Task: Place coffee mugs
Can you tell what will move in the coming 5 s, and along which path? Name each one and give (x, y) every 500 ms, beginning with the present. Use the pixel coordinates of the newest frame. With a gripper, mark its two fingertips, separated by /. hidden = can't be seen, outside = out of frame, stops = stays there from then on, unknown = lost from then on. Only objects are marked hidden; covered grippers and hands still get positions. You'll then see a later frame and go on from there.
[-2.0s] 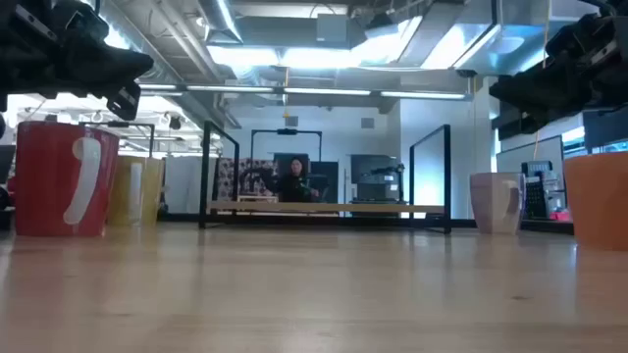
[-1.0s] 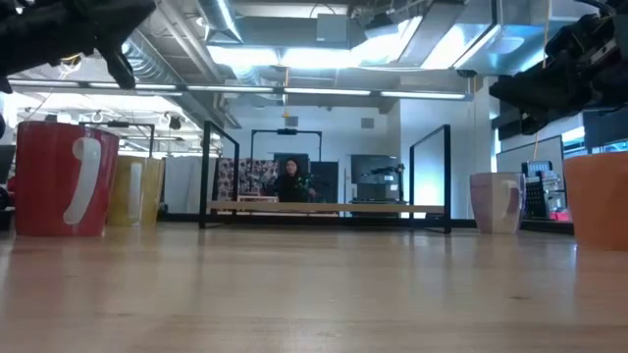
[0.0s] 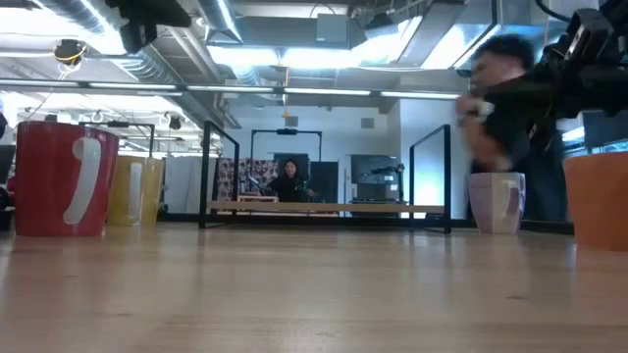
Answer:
red mug: (66, 178) (66, 178) (66, 178) (66, 178) (69, 178) (110, 141) (207, 51) (269, 46) (259, 128) (256, 165) (257, 171)
robot's left gripper: (192, 24)/(192, 24) (147, 87)/(154, 73) (109, 89)/(114, 78) (66, 130)/(68, 124) (54, 157)/(62, 153) (75, 157)/(75, 157) (198, 22)/(198, 20) (261, 42)/(262, 42) (258, 124)/(258, 124) (255, 152)/(255, 152) (257, 156)/(258, 156)
robot's right gripper: (484, 96)/(484, 99) (485, 94)/(485, 96) (481, 109)/(481, 122) (480, 111)/(481, 139) (484, 106)/(482, 134) (482, 107)/(480, 134) (482, 109)/(480, 135) (482, 112)/(481, 138) stops

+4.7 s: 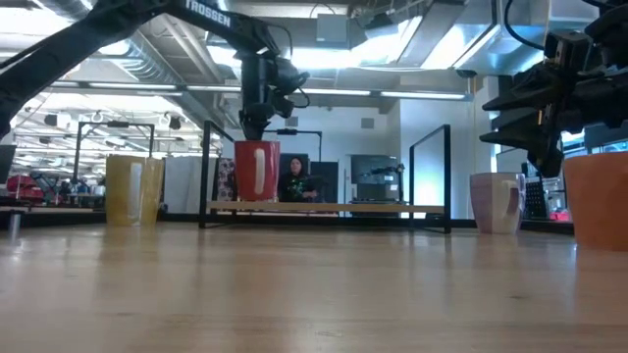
robot's left gripper: (257, 153)/(257, 153) (256, 159)/(257, 159) (260, 157)/(260, 157) (269, 120)/(271, 118) (240, 69)/(243, 65) (180, 94)/(185, 92) (147, 128)/(154, 126) (140, 149)/(146, 149) (141, 170)/(147, 171) (146, 158)/(152, 158) (143, 146)/(149, 143)

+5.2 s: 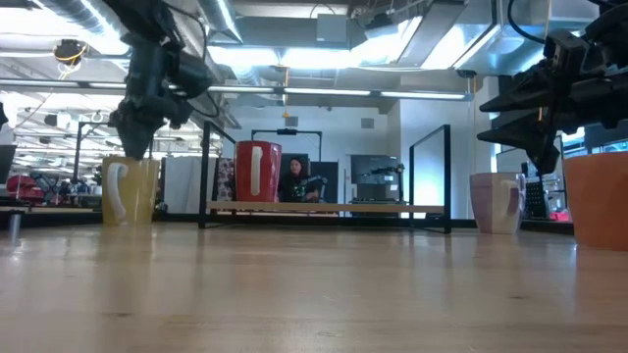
yellow mug: (130, 190) (129, 190) (134, 170) (198, 122) (261, 75) (298, 114) (303, 154) (299, 168) stops
robot's left gripper: (133, 162)/(139, 161) (131, 180)/(134, 180) (142, 154)/(143, 154) (199, 81)/(200, 81) (266, 55)/(266, 55) (313, 103)/(313, 103) (311, 145)/(312, 145) (308, 158)/(308, 158) (304, 158)/(306, 158) (300, 158)/(304, 158) (306, 150)/(311, 150)

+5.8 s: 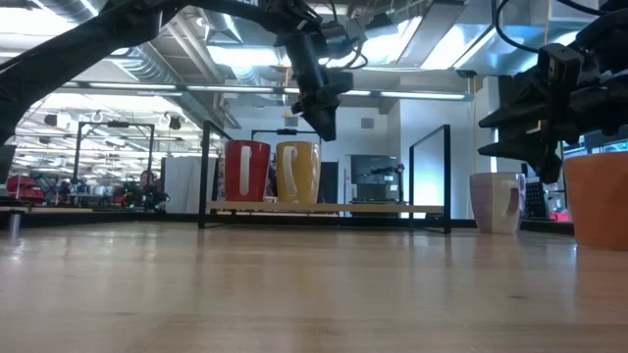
robot's left gripper: (331, 139)/(335, 139) (315, 149)/(318, 150) (340, 119)/(344, 117) (353, 82)/(356, 75) outside outside outside outside outside outside outside
robot's right gripper: (478, 130)/(479, 153) (478, 131)/(479, 153) (476, 118)/(476, 141) (477, 73)/(473, 99) (449, 59)/(445, 84) (418, 38)/(418, 66) (411, 47)/(414, 76) (410, 48)/(413, 77) (409, 53)/(413, 80) (408, 59)/(412, 86) (408, 59)/(412, 86)

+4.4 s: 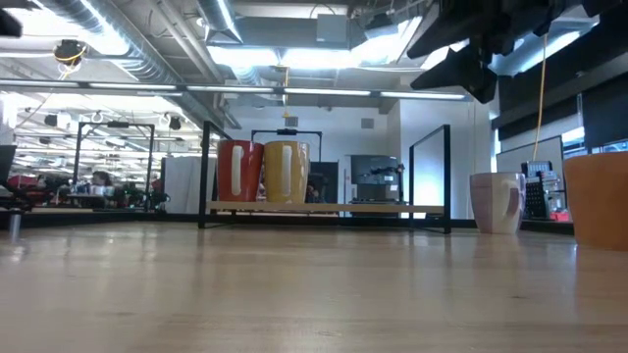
teal mug: hidden hidden hidden (38, 88) (205, 112) (311, 159) (332, 177) (339, 177) stops
robot's left gripper: outside outside outside (43, 86)/(40, 84) (220, 116)/(220, 115) (308, 152)/(308, 151) (325, 162)/(327, 160) (330, 84)/(330, 73) (243, 61)/(239, 50) (206, 48)/(204, 36) (207, 57)/(203, 48)
robot's right gripper: (408, 60)/(413, 86) (408, 59)/(412, 86) (410, 57)/(414, 85) (424, 44)/(420, 72) (444, 45)/(436, 70) (449, 67)/(440, 84) (459, 85)/(450, 99) (446, 65)/(439, 83) (377, 50)/(379, 68) (342, 113)/(352, 127) (347, 167)/(357, 173)

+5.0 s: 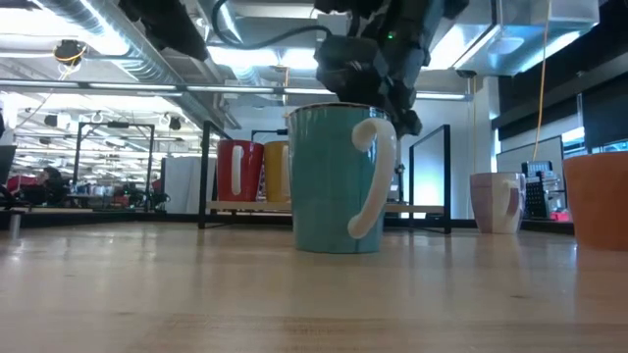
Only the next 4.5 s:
teal mug: (341, 177) (345, 166) (348, 124) (345, 140) (341, 156) (337, 165) (334, 173) stops
robot's right gripper: (347, 167)/(357, 173) (352, 155)/(352, 155) (359, 114)/(359, 114) (354, 125)/(355, 125) (350, 156)/(350, 156) (346, 158)/(349, 159) (340, 156)/(348, 158) (354, 117)/(361, 120) (434, 68)/(443, 69) (493, 56)/(514, 68)

